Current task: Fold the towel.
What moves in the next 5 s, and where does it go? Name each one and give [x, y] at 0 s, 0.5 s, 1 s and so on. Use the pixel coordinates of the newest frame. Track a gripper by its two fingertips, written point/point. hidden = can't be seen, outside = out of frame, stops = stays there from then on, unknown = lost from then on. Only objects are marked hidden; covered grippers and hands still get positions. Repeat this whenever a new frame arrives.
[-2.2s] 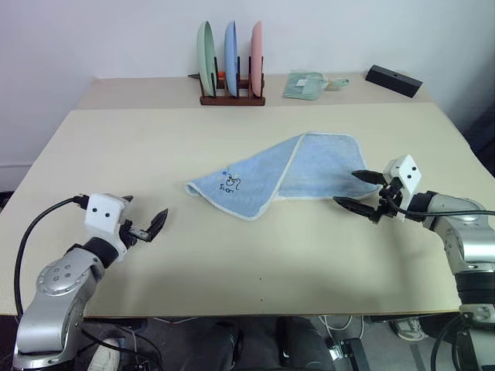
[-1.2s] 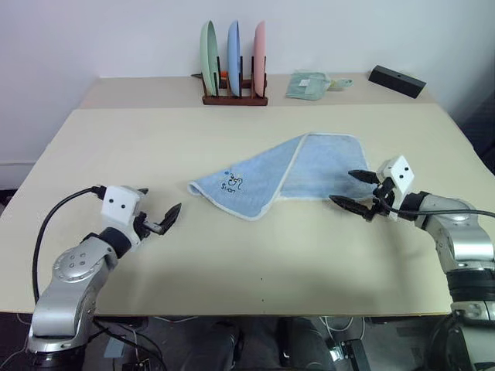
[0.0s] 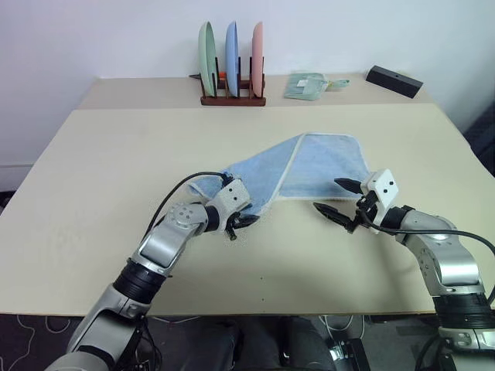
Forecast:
light blue towel: [288, 175] [279, 179] [263, 191] [258, 194] [252, 171] [245, 142] [238, 114] [241, 200] [238, 205] [236, 198] [237, 196]
left gripper: [249, 202]/[260, 217] [219, 213]/[223, 217] [173, 220]/[177, 224] [164, 225]/[168, 228] [153, 202]/[157, 205] [140, 172]/[143, 175] [127, 141]/[130, 145] [133, 231]/[136, 234] [138, 217]/[141, 220] [137, 187]/[145, 190] [113, 175]/[140, 183]
right gripper: [334, 180]/[312, 203] [342, 165]/[317, 188] [343, 150]/[326, 180] [320, 147]/[319, 173] [325, 136]/[326, 155] [337, 123]/[338, 134] [350, 110]/[350, 113] [357, 194]/[358, 198] [345, 187]/[346, 192] [333, 164]/[333, 173] [355, 149]/[343, 173]

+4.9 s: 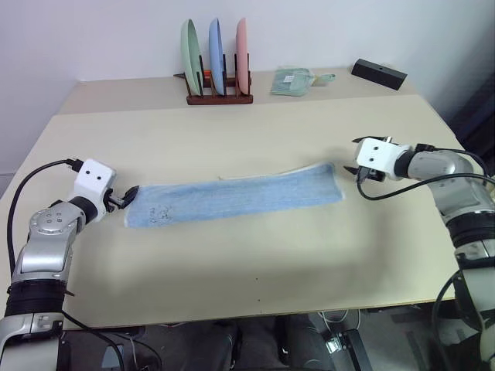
light blue towel: [237, 196] [237, 196] [238, 196] [252, 194] [303, 189] [281, 195] [263, 199] [262, 199] [261, 199] [261, 199] [254, 198]
left gripper: [113, 177]/[139, 185] [127, 168]/[154, 178] [216, 175]/[236, 202] [232, 186]/[254, 211] [217, 179]/[241, 198] [210, 182]/[235, 200] [198, 187]/[224, 204] [193, 206]/[220, 218] [188, 226]/[217, 233] [189, 218]/[205, 218] [183, 196]/[188, 194]
right gripper: [352, 141]/[343, 166] [356, 181]/[336, 198] [314, 199]/[311, 196] [339, 188]/[337, 184] [386, 161]/[384, 156] [330, 178]/[323, 190] [289, 192]/[280, 218] [289, 178]/[276, 201] [288, 164]/[271, 185] [289, 160]/[268, 187] [290, 166]/[271, 194]

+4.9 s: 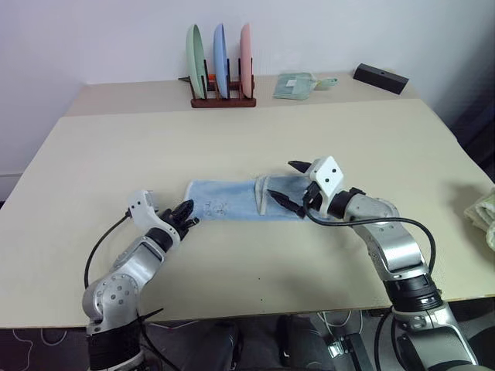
light blue towel: [261, 199] [224, 196] [250, 196] [248, 197] [248, 198] [246, 200] [246, 200] [253, 197] [289, 181] [357, 167] [384, 189]
left gripper: [188, 202]/[193, 200] [165, 171]/[169, 172] [277, 198]/[281, 201] [259, 195]/[272, 211] [234, 182]/[238, 185] [227, 184]/[230, 187] [219, 189]/[223, 191] [200, 191]/[204, 193] [207, 196]/[211, 198] [213, 196]/[217, 199] [233, 194]/[236, 197]
right gripper: [288, 162]/[268, 189] [300, 183]/[283, 212] [300, 192]/[284, 220] [306, 191]/[291, 214] [295, 186]/[291, 192] [264, 183]/[261, 187] [275, 191]/[266, 198] [296, 191]/[278, 195] [321, 180]/[312, 179] [378, 171]/[377, 166] [401, 204]/[400, 199]

